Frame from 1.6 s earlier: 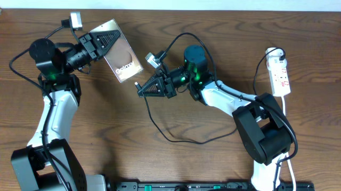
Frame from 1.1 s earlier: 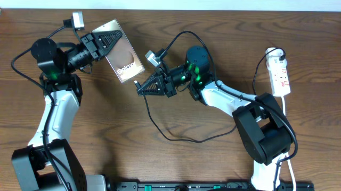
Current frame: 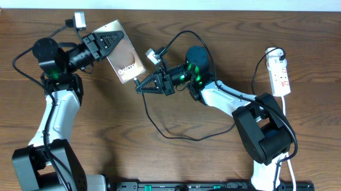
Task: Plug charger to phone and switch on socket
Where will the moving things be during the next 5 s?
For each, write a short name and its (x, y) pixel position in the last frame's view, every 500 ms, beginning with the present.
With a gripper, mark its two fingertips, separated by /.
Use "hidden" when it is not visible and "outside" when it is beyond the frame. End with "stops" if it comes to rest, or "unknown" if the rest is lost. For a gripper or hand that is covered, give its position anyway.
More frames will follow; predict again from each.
Galaxy smartphone: (119, 52) (121, 53) (123, 54) (123, 54) (123, 53) (122, 54) (119, 56) (105, 59) (106, 64) (116, 85) (127, 98)
black charging cable: (218, 134) (218, 134) (218, 134) (218, 134) (217, 134) (217, 134) (216, 133) (209, 131) (210, 132) (217, 139) (224, 146)
robot's left gripper: (123, 34)/(123, 34) (124, 34)/(125, 34) (127, 37)/(127, 37) (126, 36)/(126, 36) (128, 36)/(128, 36) (129, 37)/(129, 37) (127, 39)/(127, 39) (106, 41)/(106, 41) (107, 45)/(107, 45) (118, 71)/(118, 71) (128, 87)/(129, 87)
robot's right gripper: (138, 89)/(138, 89) (138, 90)/(138, 90) (140, 90)/(140, 90) (140, 88)/(140, 88) (140, 87)/(140, 87) (140, 85)/(139, 84) (142, 82)/(140, 73) (146, 72)/(147, 68) (161, 70)/(174, 74) (173, 58)/(193, 61) (175, 61)/(195, 64)

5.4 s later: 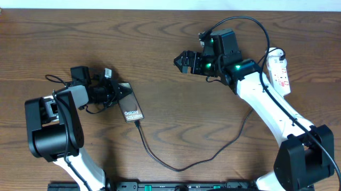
Galaxy smartphone: (127, 102) (128, 103) (121, 104) (118, 103) (121, 102) stops
robot's left gripper: (129, 92)/(130, 91) (128, 92)/(133, 87) (121, 95)/(130, 86) (115, 96)/(126, 87) (110, 98)/(122, 88) (105, 99)/(119, 89) (99, 105)/(117, 94) (92, 78)/(114, 71) (93, 77)/(115, 71) stops
robot's right gripper: (175, 61)/(196, 64) (175, 61)/(195, 64) (175, 61)/(196, 64) (175, 61)/(196, 64) (175, 61)/(196, 64) (175, 61)/(196, 64) (176, 61)/(196, 65) (177, 59)/(198, 63) (274, 28)/(299, 43) (308, 53)/(328, 66) (285, 66)/(301, 75)

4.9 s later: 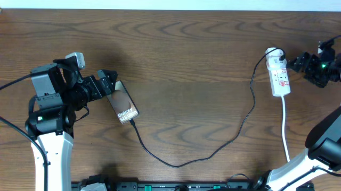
robot's left gripper: (94, 79)/(116, 73) (94, 80)/(116, 73) (94, 80)/(116, 73) (94, 80)/(116, 73) (94, 80)/(116, 73) (94, 80)/(116, 74) (94, 80)/(116, 74) (94, 80)/(116, 74) (94, 80)/(116, 74) (81, 90)/(108, 84) (78, 78)/(111, 80)
robot's right gripper: (288, 65)/(305, 75) (278, 65)/(295, 72) (274, 58)/(292, 63) (268, 63)/(284, 69) (267, 62)/(283, 69) (267, 63)/(282, 69) (281, 76)/(298, 84) (292, 55)/(315, 72) (294, 52)/(319, 71) stops

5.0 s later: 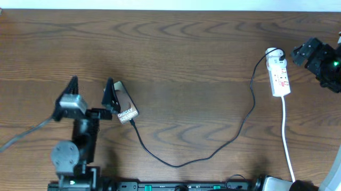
robot's left gripper: (78, 78)/(111, 80) (80, 100)/(111, 101) (92, 108)/(119, 108) (99, 105)/(127, 112) stops
robot's right gripper: (294, 52)/(319, 71) (294, 52)/(319, 71) (294, 52)/(319, 71) (294, 52)/(319, 71) (294, 52)/(319, 71) (294, 52)/(319, 71) (295, 53)/(321, 71) (283, 36)/(315, 47) (254, 72)/(284, 74) (260, 101)/(287, 107) (254, 106)/(283, 111)

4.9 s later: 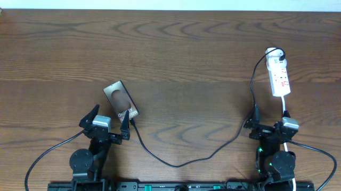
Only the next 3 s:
robot's right gripper: (256, 105)/(284, 112) (251, 108)/(281, 109) stops

